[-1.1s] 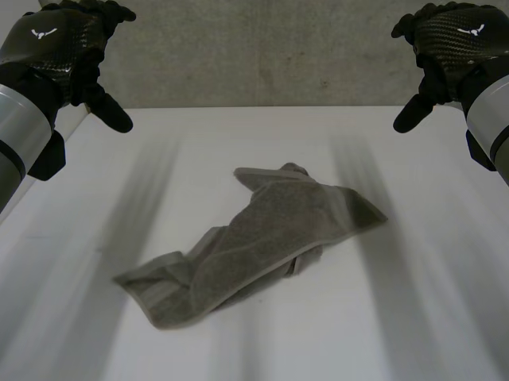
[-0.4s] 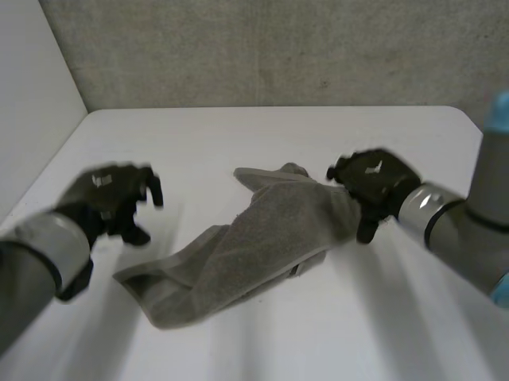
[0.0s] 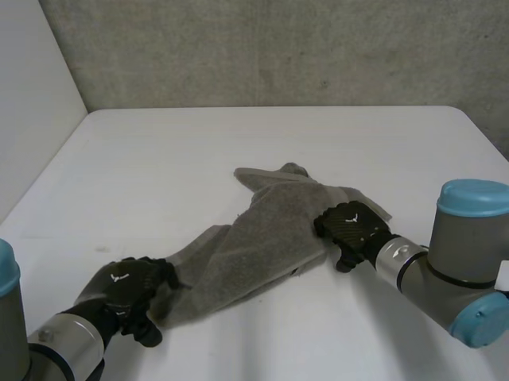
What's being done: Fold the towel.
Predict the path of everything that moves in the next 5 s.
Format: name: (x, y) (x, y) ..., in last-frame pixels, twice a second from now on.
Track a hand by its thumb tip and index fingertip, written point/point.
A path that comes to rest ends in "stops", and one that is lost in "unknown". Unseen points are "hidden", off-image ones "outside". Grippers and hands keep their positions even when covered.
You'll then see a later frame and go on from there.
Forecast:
grey towel: (254, 242) (256, 241) (258, 240) (261, 238) (253, 199) (222, 158) (184, 198) (164, 219) (215, 234) (250, 221) (254, 122)
left robot hand: (156, 341)/(175, 286) (163, 350)/(183, 278) (162, 319)/(177, 282) (175, 317)/(189, 299) (150, 179)/(161, 171) (125, 125)/(135, 105) (100, 151)/(116, 129) (68, 108)/(88, 89) (103, 177)/(116, 166) (130, 201)/(140, 187) (116, 141)/(124, 119)
right robot hand: (342, 268)/(320, 233) (339, 246)/(322, 224) (340, 225)/(328, 209) (343, 227)/(330, 210) (352, 156)/(340, 145) (357, 135)/(341, 100) (299, 223)/(279, 174) (298, 167)/(288, 143) (372, 147)/(361, 134) (388, 185)/(372, 172) (385, 107)/(373, 89)

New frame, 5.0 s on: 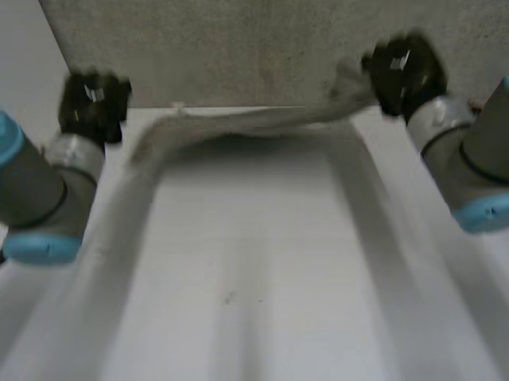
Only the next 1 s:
grey towel: (254, 122) (266, 139) (276, 152)
left robot hand: (116, 141)/(124, 119) (153, 192)/(171, 146) (182, 233)/(209, 167)
right robot hand: (385, 107)/(373, 89) (377, 137)/(364, 118) (371, 160)/(356, 141)

